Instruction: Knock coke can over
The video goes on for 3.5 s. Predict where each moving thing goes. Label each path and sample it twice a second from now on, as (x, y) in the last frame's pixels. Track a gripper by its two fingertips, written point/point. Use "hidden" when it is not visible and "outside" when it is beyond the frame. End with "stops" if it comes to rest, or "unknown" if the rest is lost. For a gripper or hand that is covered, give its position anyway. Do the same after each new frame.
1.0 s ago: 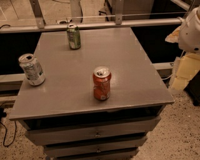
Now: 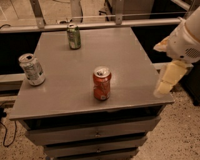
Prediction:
red coke can: (102, 83) (102, 83) (102, 83) (100, 83) (95, 78) (84, 71) (75, 68) (72, 68)
robot gripper: (157, 95)/(154, 48) (133, 101)/(134, 59) (113, 102)/(118, 63) (100, 96)/(106, 61) (85, 85)/(95, 53) (72, 73)/(85, 43) (72, 67)/(85, 39) (75, 65)/(88, 37)

